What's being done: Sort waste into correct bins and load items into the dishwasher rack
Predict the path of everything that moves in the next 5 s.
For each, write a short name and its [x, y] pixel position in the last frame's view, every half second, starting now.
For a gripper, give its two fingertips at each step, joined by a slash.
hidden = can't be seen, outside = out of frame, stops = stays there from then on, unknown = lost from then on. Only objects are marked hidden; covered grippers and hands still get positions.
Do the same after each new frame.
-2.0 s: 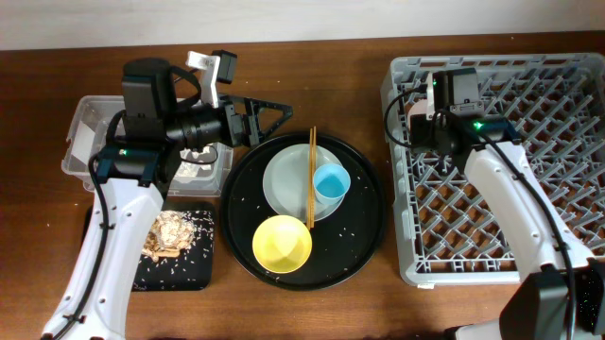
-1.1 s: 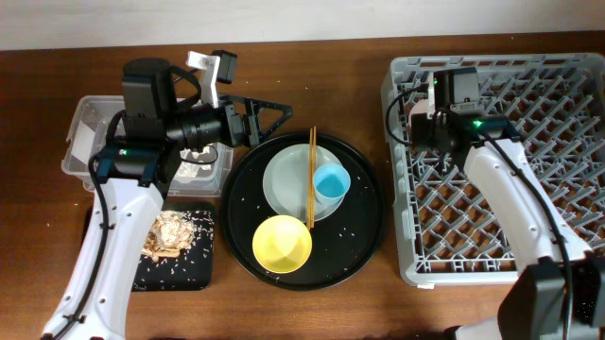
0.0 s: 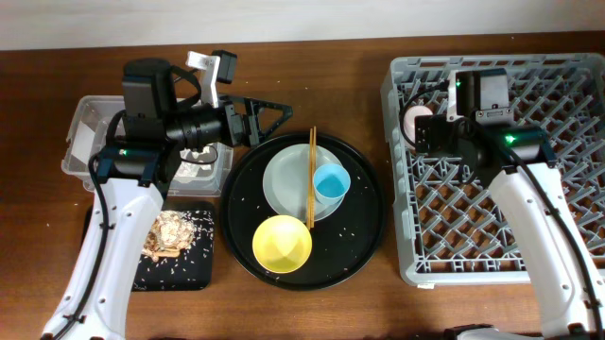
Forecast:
light blue cup: [331, 183] [331, 183] [331, 183] [331, 183] [331, 183] [331, 184] [331, 185] [321, 176] [293, 156] [274, 141] [294, 152]
robot's left gripper: [262, 106]/[289, 110] [262, 106]/[289, 110] [253, 124]/[287, 118] [304, 153]/[333, 154] [310, 168]/[334, 169] [314, 184]/[326, 184] [315, 187]/[316, 187] [302, 163]/[302, 163] [260, 135]/[260, 135] [252, 135]/[252, 135] [284, 148]/[284, 148]
robot's right gripper: [425, 130]/[476, 126] [424, 130]/[476, 126] [424, 131]/[476, 126] [424, 131]/[476, 127] [424, 131]/[476, 127] [424, 131]/[476, 127] [424, 131]/[476, 127] [424, 131]/[476, 127] [424, 131]/[476, 127] [380, 154]/[421, 142] [361, 185]/[373, 143]

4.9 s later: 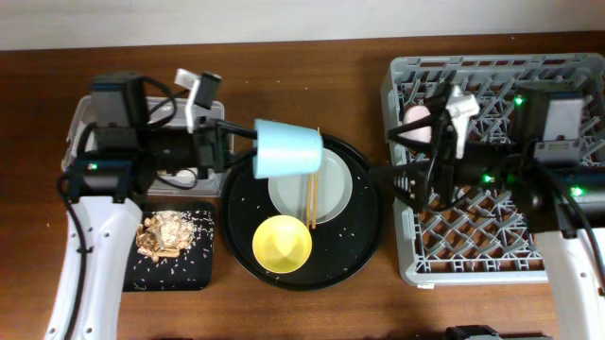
light blue cup: [287, 148] [321, 169] [328, 173] [334, 168] [347, 165] [384, 172] [421, 179] [435, 185] [433, 188] stops
robot's left gripper: [272, 142]/[272, 142] [306, 159]/[306, 159] [312, 162]/[312, 162] [307, 151]/[311, 157] [262, 155]/[277, 157] [255, 160]/[271, 161] [253, 163]/[269, 164] stops
robot's right gripper: [370, 178]/[385, 138] [343, 205]/[346, 158] [336, 199]/[337, 164] [336, 190]/[339, 162] [357, 175]/[374, 158] [413, 166]/[440, 159] [423, 178]/[448, 173] [425, 187]/[451, 183] [424, 188]/[450, 184] [430, 188]/[455, 185] [424, 188]/[459, 185]

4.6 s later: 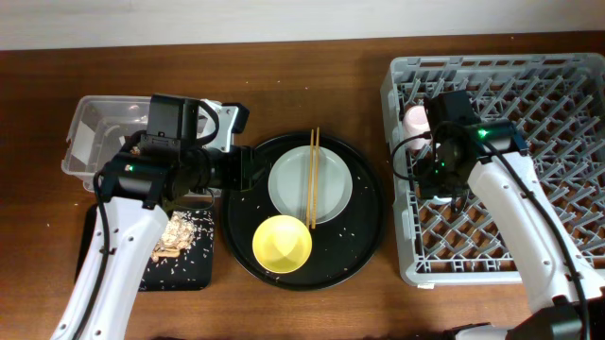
yellow bowl: [282, 244] [282, 244] [282, 244] [282, 244] [282, 244] [285, 243] [291, 243] [283, 238] [375, 126] [463, 62] [466, 84]
robot's left gripper: [253, 165]/[269, 165] [253, 165]/[269, 165] [193, 156]/[208, 151] [126, 184]/[165, 159] stops
robot's right gripper: [429, 188]/[455, 185] [424, 188]/[459, 185] [367, 187]/[394, 180] [282, 228]/[307, 210] [250, 250]/[266, 238] [254, 256]/[268, 247] [264, 258]/[268, 255] [257, 249]/[258, 249] [366, 134]/[366, 134] [456, 63]/[457, 63] [465, 89]/[465, 89]

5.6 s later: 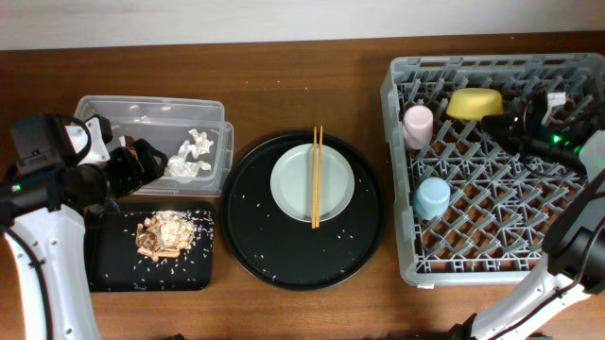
yellow bowl: [475, 104] [472, 102] [471, 105] hidden hidden [478, 117] stops
robot's right gripper: [481, 121]/[481, 125] [508, 103]/[511, 105] [465, 73]/[465, 73] [481, 110]/[483, 110] [384, 135]/[396, 133] [298, 169]/[334, 164] [312, 179]/[324, 177] [317, 177]/[323, 177] [318, 179]/[323, 179] [317, 180]/[323, 180] [321, 185]/[323, 185]

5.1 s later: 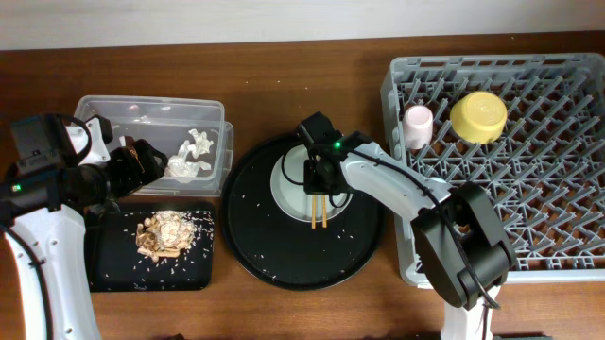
wooden chopstick: [322, 177] [374, 169] [426, 161] [477, 154] [451, 172] stops
wooden chopstick: [314, 178] [314, 178] [314, 178] [314, 178] [314, 178] [314, 178] [314, 178] [314, 178] [317, 175] [429, 154] [469, 151]
robot's right gripper: [321, 185]/[322, 185] [339, 160]/[340, 160] [461, 157]/[461, 157] [475, 160]/[476, 160] [459, 161]/[478, 160] [345, 158]/[360, 159] [302, 174]/[321, 171] [308, 187]/[317, 186] [318, 180]/[318, 180] [447, 154]/[447, 154] [476, 153]/[476, 153]

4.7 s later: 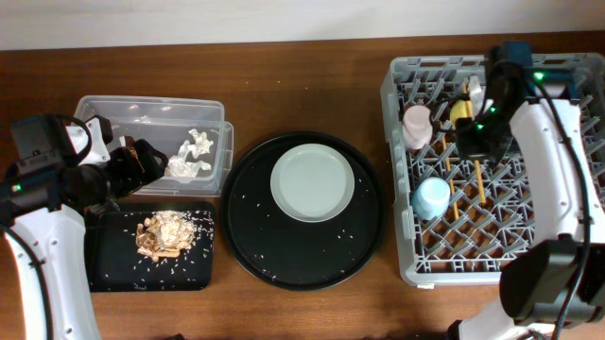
wooden chopstick: [474, 145] [465, 155] [457, 164] [452, 169] stops
pale grey plate: [313, 182] [313, 182] [313, 182] [313, 182] [313, 182] [313, 182] [343, 176] [418, 159] [501, 149] [529, 153] [520, 158]
robot's right gripper: [472, 154]/[473, 154] [469, 156]/[476, 154] [426, 157]/[433, 157] [340, 158]/[349, 158] [345, 158]/[358, 157] [347, 183]/[356, 182] [352, 180]/[352, 180] [422, 135]/[422, 135] [558, 121]/[558, 121] [591, 130]/[591, 130] [570, 133]/[570, 133]

